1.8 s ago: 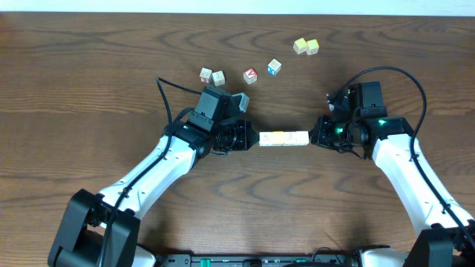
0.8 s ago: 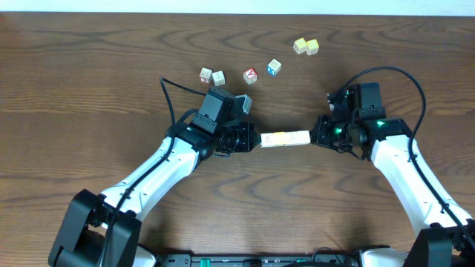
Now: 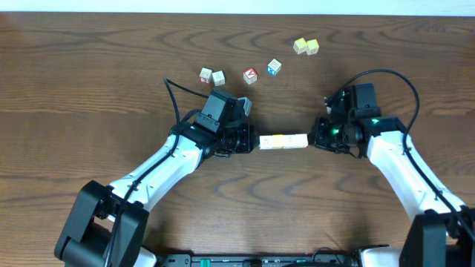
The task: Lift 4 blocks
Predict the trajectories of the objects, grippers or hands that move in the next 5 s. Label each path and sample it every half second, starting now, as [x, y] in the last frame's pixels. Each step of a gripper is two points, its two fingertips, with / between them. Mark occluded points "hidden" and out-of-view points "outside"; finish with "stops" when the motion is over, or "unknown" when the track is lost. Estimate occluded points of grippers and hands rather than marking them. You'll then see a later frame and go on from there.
white letter A block: [265, 142] [264, 142] [263, 143] [262, 144] [261, 147] [261, 148] [261, 148] [260, 149] stops
yellow-edged block: [278, 142] [277, 142] [275, 144] [274, 144] [273, 147] [273, 147] [273, 147] [272, 148] stops
white block: [289, 142] [289, 142] [286, 145] [286, 145] [284, 146] [284, 146] [284, 147] [283, 148] [282, 150] stops
white block: [301, 141] [301, 142] [298, 146] [298, 145] [296, 145] [296, 145] [296, 146] [295, 147] [293, 150] stops
robot's left gripper: [259, 141]/[260, 141] [258, 141]/[259, 141] [257, 141]/[258, 141] [256, 142]/[257, 142] [255, 146]/[256, 146] stops
robot's right gripper: [307, 138]/[307, 138] [306, 140]/[306, 140] [303, 143]/[303, 143] [303, 142]/[303, 142] [302, 142]/[302, 142] [302, 142]/[302, 142] [302, 141]/[302, 141] [300, 144]/[300, 144] [299, 146]/[299, 146] [299, 148]/[299, 148] [299, 150]/[299, 150]

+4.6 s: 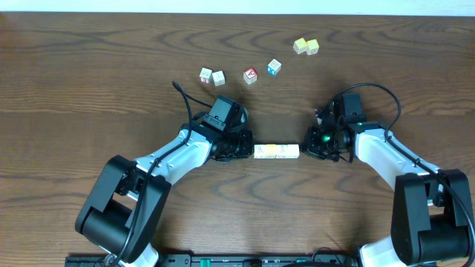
robot's left gripper: [253, 150]/[254, 150] [254, 150]/[254, 150] [253, 151]/[254, 151] [253, 151]/[254, 151] [253, 152]/[254, 151] [252, 153]/[253, 153] [253, 155]/[254, 155] [247, 159]/[248, 159] [232, 159]/[235, 159] [182, 139]/[209, 134] [169, 137]/[196, 130]
robot's right gripper: [299, 148]/[299, 148] [299, 150]/[299, 150] [299, 149]/[299, 149] [299, 150]/[299, 150] [298, 151]/[298, 151] [298, 151]/[298, 151] [299, 150]/[299, 150] [299, 155]/[300, 156] [311, 160]/[318, 162] [322, 149]/[338, 153] [324, 157]/[365, 165]

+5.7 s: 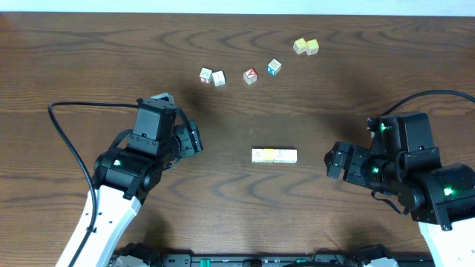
robot's left gripper: [169, 138]/[196, 130] [169, 137]/[196, 130] [169, 137]/[196, 130] [169, 137]/[196, 130] [169, 137]/[196, 130] [169, 137]/[196, 130] [169, 137]/[196, 130] [166, 144]/[195, 138] [153, 158]/[181, 162] [143, 156]/[173, 162] [131, 150]/[160, 150]
robot's right gripper: [327, 158]/[366, 170] [334, 140]/[375, 139] [333, 154]/[373, 149] [327, 155]/[366, 146] [321, 159]/[360, 148] stops

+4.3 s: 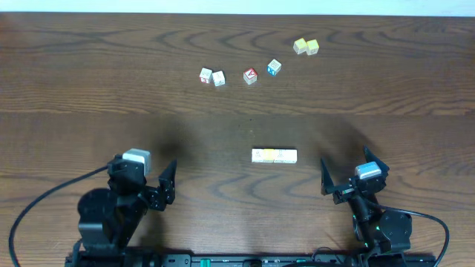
robot's left gripper: [144, 155]/[174, 162] [138, 149]/[168, 154] [131, 152]/[158, 150] stops
robot's right gripper: [321, 159]/[361, 147] [321, 159]/[361, 147] [321, 159]/[361, 147] [321, 159]/[361, 147] [321, 159]/[361, 147] [321, 159]/[361, 147] [321, 159]/[361, 147] [330, 155]/[370, 149] [345, 150]/[385, 152] stops

